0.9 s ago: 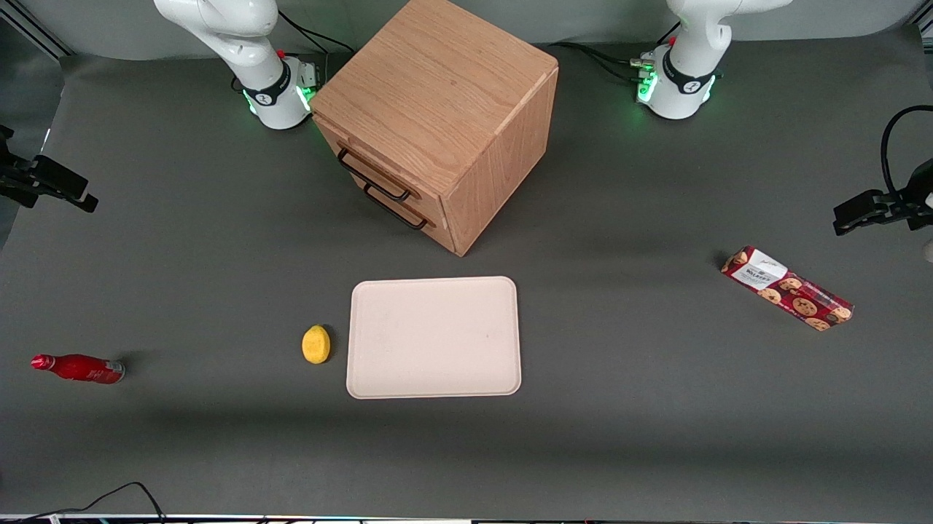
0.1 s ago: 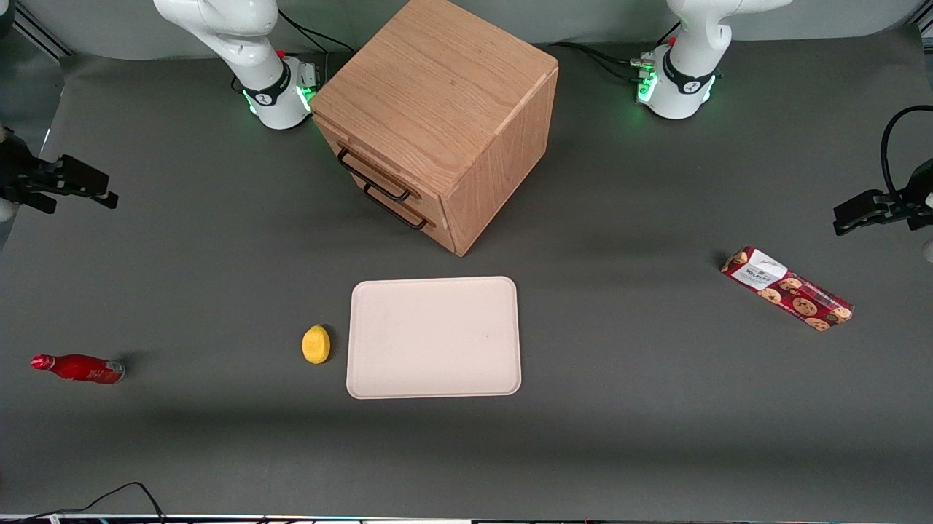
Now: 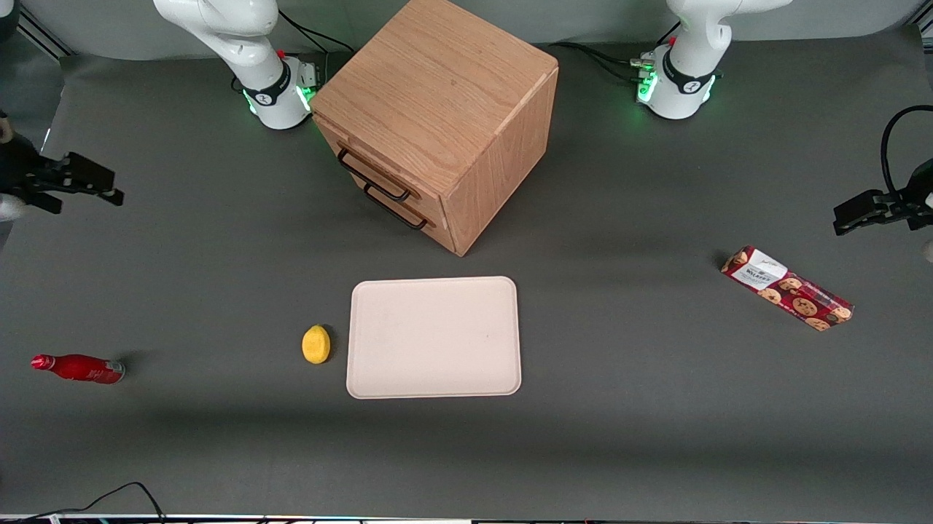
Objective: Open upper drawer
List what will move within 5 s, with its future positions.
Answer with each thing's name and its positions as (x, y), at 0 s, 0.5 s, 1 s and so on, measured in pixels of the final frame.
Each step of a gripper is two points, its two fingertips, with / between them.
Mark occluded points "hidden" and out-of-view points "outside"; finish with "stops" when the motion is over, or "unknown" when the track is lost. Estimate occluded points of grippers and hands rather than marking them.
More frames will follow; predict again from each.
wooden upper drawer with black handle: (424, 121) (424, 121) (424, 121) (424, 121) (424, 121) (424, 121) (420, 128) (413, 139) (402, 153) (388, 169) (374, 185)
gripper: (63, 209)/(119, 202) (165, 212)/(216, 190) (264, 227)/(305, 197) (320, 222)/(354, 188) (345, 213)/(375, 180) (348, 209)/(378, 176) (351, 216)/(379, 184) (346, 229)/(374, 197) (327, 243)/(358, 212) (306, 261)/(338, 231) (291, 279)/(324, 250)

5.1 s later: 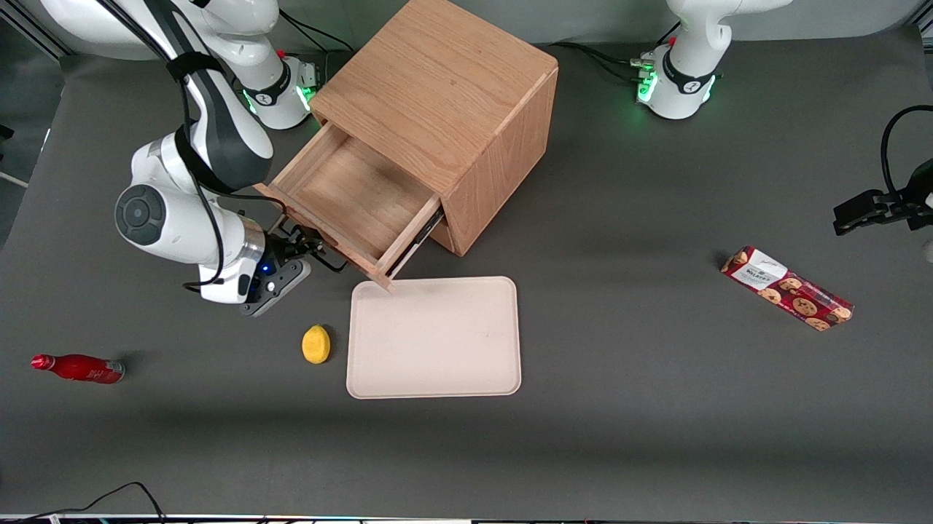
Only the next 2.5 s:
wooden upper drawer with black handle: (370, 188) (359, 199) (351, 208) (345, 214) stops
gripper: (288, 282)/(322, 253) (270, 296)/(306, 268) (260, 305)/(296, 278) (251, 312)/(288, 285) (235, 310)/(275, 282) (133, 267)/(185, 248)

